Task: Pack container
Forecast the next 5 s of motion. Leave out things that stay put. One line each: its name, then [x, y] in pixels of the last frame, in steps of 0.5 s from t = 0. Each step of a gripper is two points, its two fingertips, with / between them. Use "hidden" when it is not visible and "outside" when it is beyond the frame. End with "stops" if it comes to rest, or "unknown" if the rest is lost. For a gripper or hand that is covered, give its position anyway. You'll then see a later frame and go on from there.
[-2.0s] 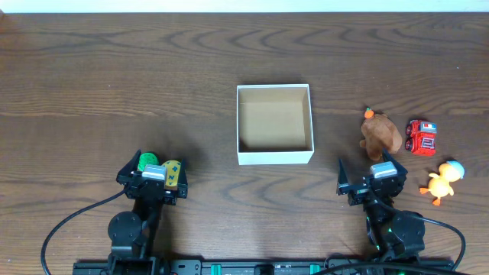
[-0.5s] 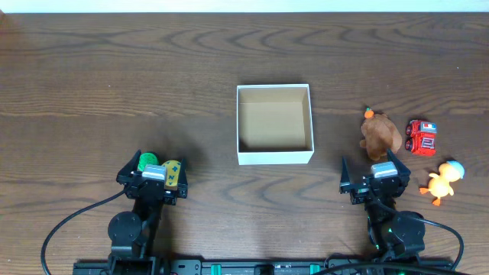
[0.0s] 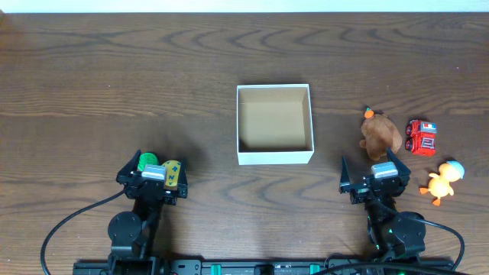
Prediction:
robot's left gripper: [145, 149]/[186, 158] [145, 150]/[186, 158] [148, 148]/[188, 157] [148, 145]/[189, 154] [145, 135]/[186, 142] [146, 133]/[186, 137] stops
robot's right gripper: [343, 157]/[386, 149] [343, 157]/[385, 150] [344, 157]/[386, 150] [344, 155]/[386, 148] [350, 151]/[394, 146] [372, 129]/[417, 133] [402, 115]/[443, 129] [414, 121]/[452, 133] [409, 130]/[444, 138] [412, 132]/[434, 137] [415, 131]/[433, 135]

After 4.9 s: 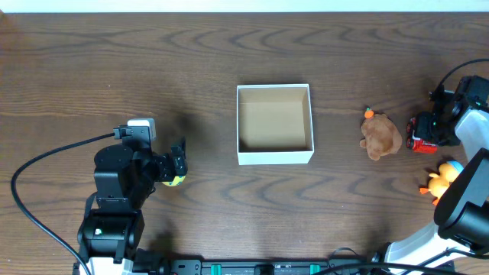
red toy fire truck: [422, 135] [420, 126] [359, 73] [289, 93] [286, 111] [283, 114] stops
brown plush capybara: [380, 135] [380, 135] [380, 135] [380, 135] [380, 135] [380, 135] [380, 135] [380, 135] [380, 135] [354, 117] [291, 70]
robot's right gripper: [415, 131]/[433, 135] [412, 120]/[431, 123] [346, 72]/[368, 72] [282, 94]/[302, 94] [280, 109]/[298, 110] [273, 101]/[300, 102] [336, 71]/[378, 81] [372, 119]/[410, 131] [374, 132]/[390, 136] [376, 123]/[381, 123] [293, 74]/[298, 74]

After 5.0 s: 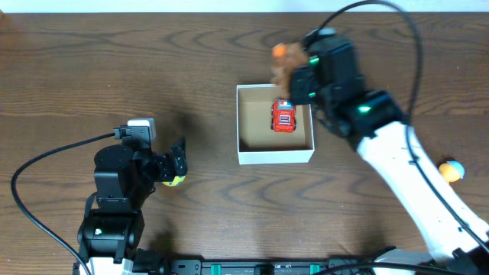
brown plush capybara: [291, 70] [260, 105] [256, 112] stops
yellow toy duck with blue cap: [443, 181] [443, 181] [443, 181] [443, 181] [443, 181] [443, 181] [441, 179] [435, 175] [388, 123] [315, 99] [293, 120]
robot's right gripper: [293, 74]/[298, 74] [259, 106]/[264, 106] [249, 111]/[269, 113] [265, 87]/[303, 92] [418, 113]/[445, 147] [442, 161]/[461, 196] [436, 175]/[448, 198] [437, 185]/[437, 185] [399, 119]/[399, 119] [300, 111]/[300, 111] [282, 132]/[294, 127]

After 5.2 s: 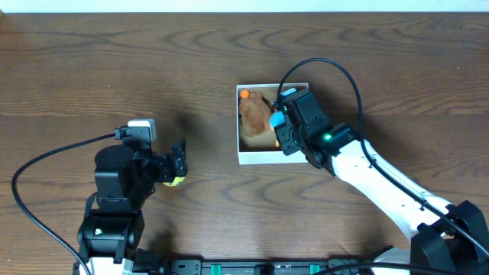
yellow toy duck with blue cap: [285, 128] [280, 137] [280, 137] [280, 137] [280, 137] [280, 137] [280, 137] [280, 137] [280, 138] [278, 139] [275, 140]
yellow ball with blue markings: [173, 173] [173, 173] [173, 173] [173, 173] [173, 173] [173, 172] [175, 156] [203, 127] [246, 125] [251, 137] [247, 144]
robot's left gripper: [147, 134]/[187, 138] [147, 134]/[187, 138] [148, 148]/[186, 146] [159, 170]/[192, 163] [159, 171]/[193, 164] [163, 172]/[189, 166] [169, 170]/[182, 167] [203, 105]/[216, 107] [251, 127]/[263, 132] [242, 123]/[275, 138] [170, 120]/[212, 123]
robot's right gripper: [280, 132]/[296, 126] [305, 106]/[331, 103] [358, 119]/[393, 135] [356, 122]/[390, 138] [356, 123]/[390, 139] stops

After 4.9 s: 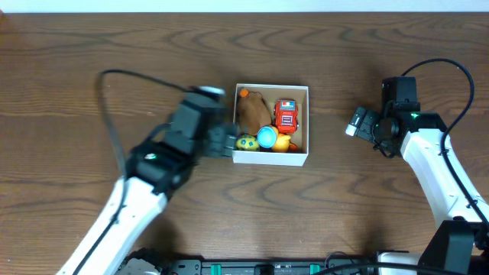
round green plastic toy: hidden hidden [147, 162] [149, 162] [186, 148] [230, 130] [275, 112] [287, 116] stops
robot's left gripper: [200, 117]/[239, 128] [120, 149]/[155, 131] [138, 165]/[169, 148] [145, 165]/[168, 152] [150, 163]/[164, 155] [168, 121]/[186, 118] [273, 105]/[289, 117] [273, 102]/[301, 125] [207, 94]/[244, 105] [141, 98]/[180, 94] [130, 98]/[172, 95]
robot's right gripper: [355, 126]/[389, 142] [355, 126]/[389, 142] [355, 126]/[390, 142] [355, 126]/[389, 142] [355, 126]/[389, 142] [355, 126]/[390, 142] [355, 126]/[389, 142] [355, 127]/[390, 143] [355, 125]/[390, 138] [354, 89]/[393, 96] [361, 87]/[403, 95]

